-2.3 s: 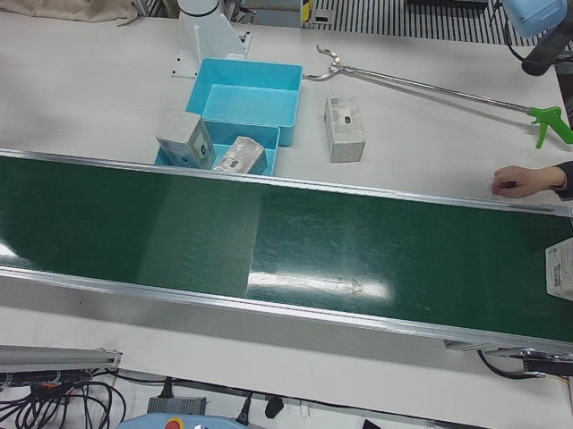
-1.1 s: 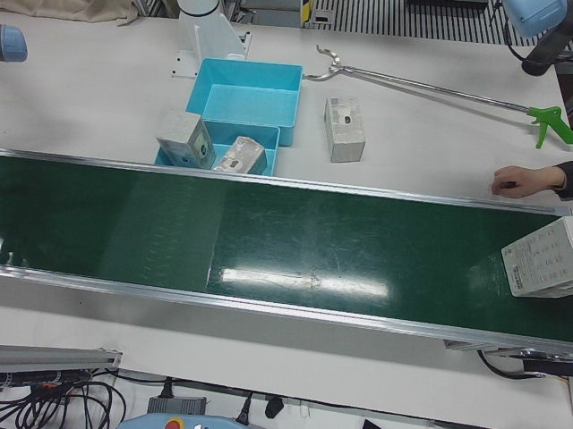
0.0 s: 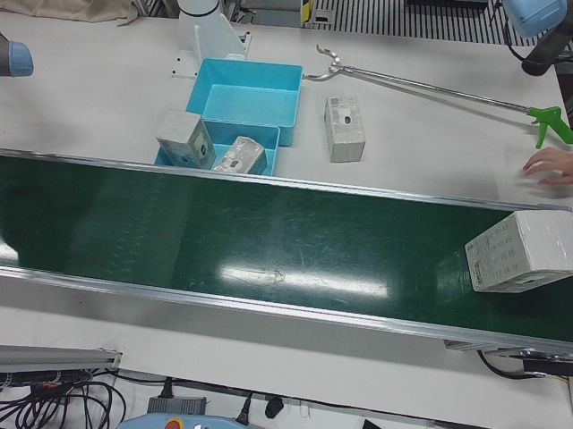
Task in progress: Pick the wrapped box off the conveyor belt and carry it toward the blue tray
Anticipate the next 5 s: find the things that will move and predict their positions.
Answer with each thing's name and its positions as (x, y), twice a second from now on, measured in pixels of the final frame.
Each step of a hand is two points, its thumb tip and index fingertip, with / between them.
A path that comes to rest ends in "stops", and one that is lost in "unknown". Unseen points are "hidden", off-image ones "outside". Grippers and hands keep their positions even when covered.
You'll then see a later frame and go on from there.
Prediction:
large wrapped white box: (523, 251) (504, 249) (486, 246) (467, 244) (447, 242) (428, 240) (410, 237) (389, 235) (369, 232) (350, 230) (332, 228)
small wrapped white box: (345, 130) (345, 130) (345, 130) (399, 138) (469, 150) (517, 157) (517, 157) hidden hidden hidden hidden
reacher tool with green handle: (448, 93) (460, 106) (472, 119) (505, 118) (546, 113) (539, 104) (446, 89) (443, 88) stops
human hand on the right: (539, 182)/(524, 174) outside outside outside outside outside (547, 110)/(540, 91) (517, 154)/(509, 142) (490, 196)/(480, 189) (492, 196)/(483, 191) (495, 197)/(485, 193)

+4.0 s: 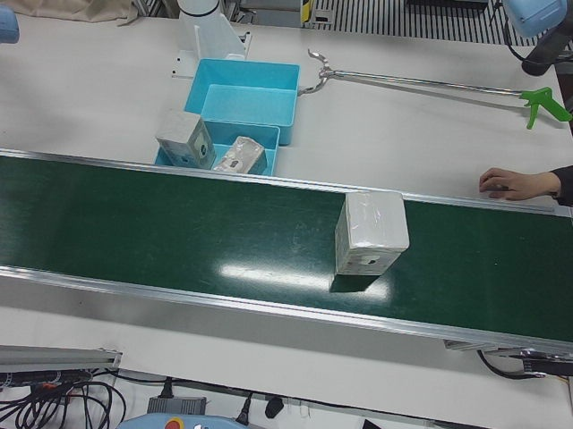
large wrapped white box: (371, 232) (352, 230) (333, 228) (314, 226) (294, 224) (274, 221) (254, 219) (236, 217) (219, 215) (201, 213) (184, 212)

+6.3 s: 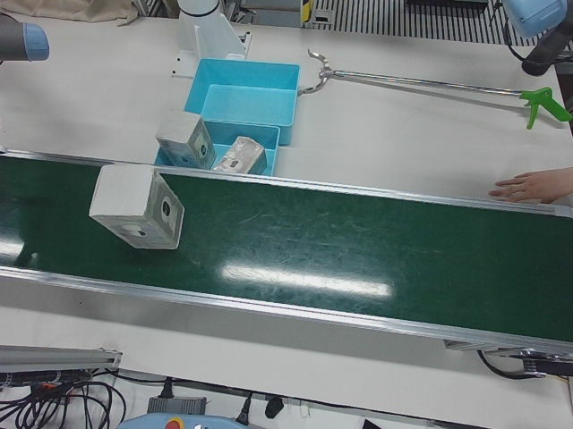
large wrapped white box: (137, 206) (120, 204) (103, 202) (86, 201) (70, 199) (53, 196) (38, 194) (24, 193) (19, 189) (20, 182) (68, 142)
left robot hand: outside outside (19, 157)/(3, 238) (19, 158)/(3, 237) (20, 158)/(4, 237) (21, 158)/(4, 237) (20, 158)/(5, 234) (20, 158)/(7, 231) (17, 153)/(11, 220) (14, 144)/(18, 204) (41, 105)/(43, 150)

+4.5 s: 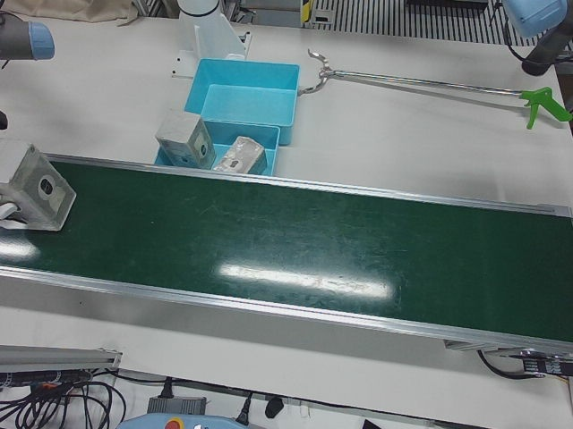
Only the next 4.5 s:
large wrapped white box: (17, 184) (65, 145) (111, 114) (154, 120) (191, 126) (196, 124) (199, 118) (200, 108) (243, 119) (287, 131)
left robot hand: (13, 147)/(16, 207) (39, 107)/(42, 154) (70, 77)/(72, 110) (121, 86)/(125, 119) (166, 94)/(171, 125) (172, 90)/(178, 121) (174, 86)/(185, 118) (174, 80)/(193, 116) (161, 67)/(163, 97) (147, 55)/(131, 78)

